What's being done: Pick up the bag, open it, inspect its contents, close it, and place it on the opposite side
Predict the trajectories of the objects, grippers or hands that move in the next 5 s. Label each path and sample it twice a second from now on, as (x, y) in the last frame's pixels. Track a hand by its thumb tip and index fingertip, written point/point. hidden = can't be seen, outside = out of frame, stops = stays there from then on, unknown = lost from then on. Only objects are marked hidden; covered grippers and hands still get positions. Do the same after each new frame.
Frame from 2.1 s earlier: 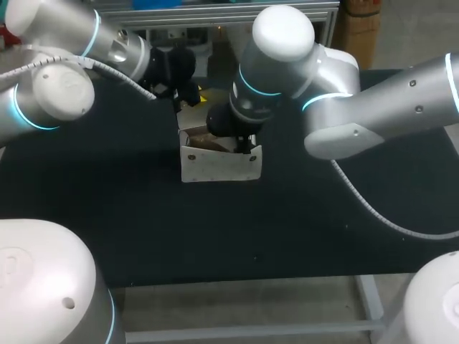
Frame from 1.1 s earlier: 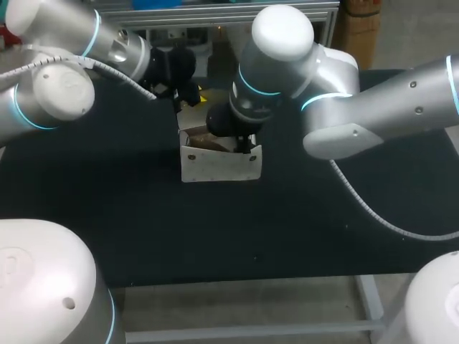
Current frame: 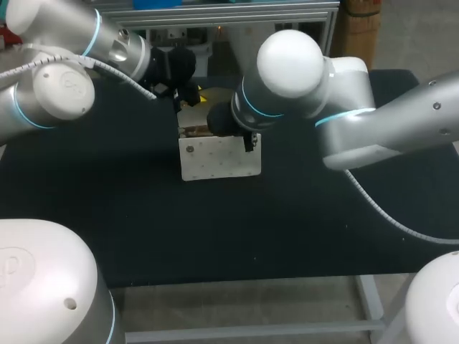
white handbag: (219, 137) (220, 135) (222, 139) (223, 140) (222, 144) (222, 148) (223, 151) stops
robot's left gripper: (202, 97) (202, 94) (207, 97) (208, 101) (206, 109) (210, 115) (211, 121) (212, 122) (213, 123) (215, 124) (214, 126)
robot's right gripper: (236, 127) (240, 120) (251, 131) (256, 145) (254, 158) (255, 169) (256, 174) (255, 174) (253, 171) (251, 167) (251, 165)

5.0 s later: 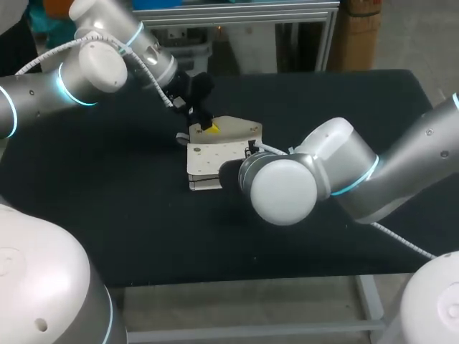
white handbag: (225, 153) (226, 161) stops
robot's left gripper: (214, 126) (214, 139) (217, 150) (219, 155) (221, 161) (220, 162) (217, 154) (222, 164) (223, 157) (215, 150) (199, 136)

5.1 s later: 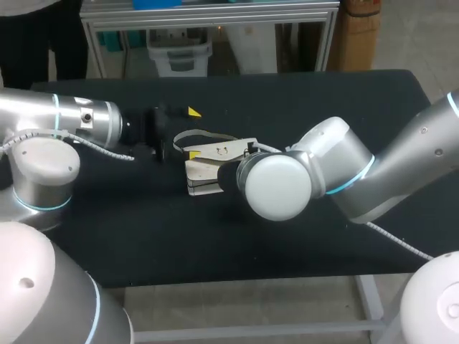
human hand: outside outside outside outside outside outside outside outside (186, 37)/(194, 44) (230, 32)/(237, 40) (275, 27)/(281, 35)
robot's left gripper: (195, 134) (194, 130) (188, 130) (185, 131) (185, 126) (173, 122) (174, 128) (176, 130) (180, 132) (176, 137) (177, 138)
robot's right gripper: (250, 168) (246, 167) (257, 158) (267, 147) (269, 146) (282, 141) (291, 136) (295, 137) (288, 140) (288, 139) (285, 139)

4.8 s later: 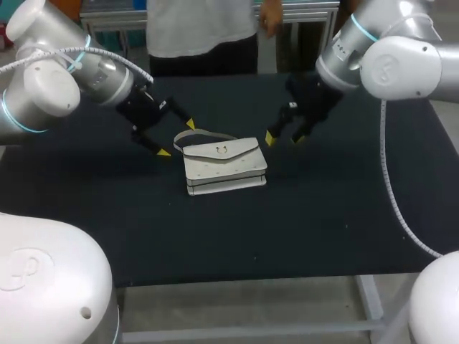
human hand: (263, 28)/(269, 37) (293, 26)/(300, 33) (324, 23)/(330, 29) (353, 23)/(358, 28) (369, 23)/(374, 29) outside outside outside outside outside outside
robot's left gripper: (177, 138) (182, 140) (183, 145) (181, 149) (183, 154) (190, 153) stops
robot's right gripper: (285, 139) (282, 138) (280, 137) (267, 146) (263, 149) (258, 152) (258, 153) (260, 151) (260, 148) (262, 147) (267, 146)

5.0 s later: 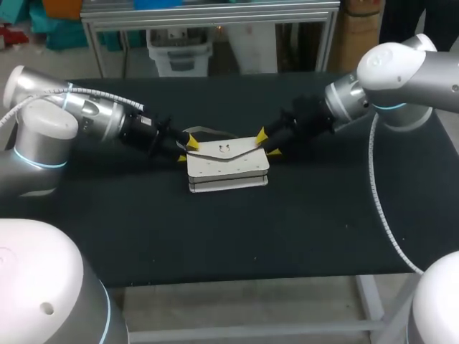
robot's left gripper: (190, 150) (193, 151) (193, 150) (187, 147) (181, 145) (177, 144) (171, 143) (160, 139) (153, 137) (151, 137) (148, 136)
robot's right gripper: (267, 146) (259, 147) (260, 148) (267, 143) (272, 140) (280, 138) (284, 139) (277, 146) (273, 154) (266, 154) (260, 155)

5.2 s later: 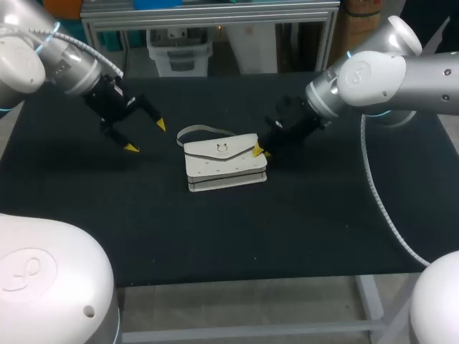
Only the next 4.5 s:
white handbag: (224, 161) (230, 158) (248, 153) (250, 153) (278, 142) (306, 131) (325, 124) (342, 118) (356, 111) (375, 105)
robot's left gripper: (147, 136) (142, 132) (136, 125) (136, 125) (122, 122) (116, 116) (104, 115) stops
robot's right gripper: (259, 154) (265, 153) (283, 146) (284, 146) (308, 135) (338, 126) (368, 116) (377, 113) (391, 107) (410, 102)

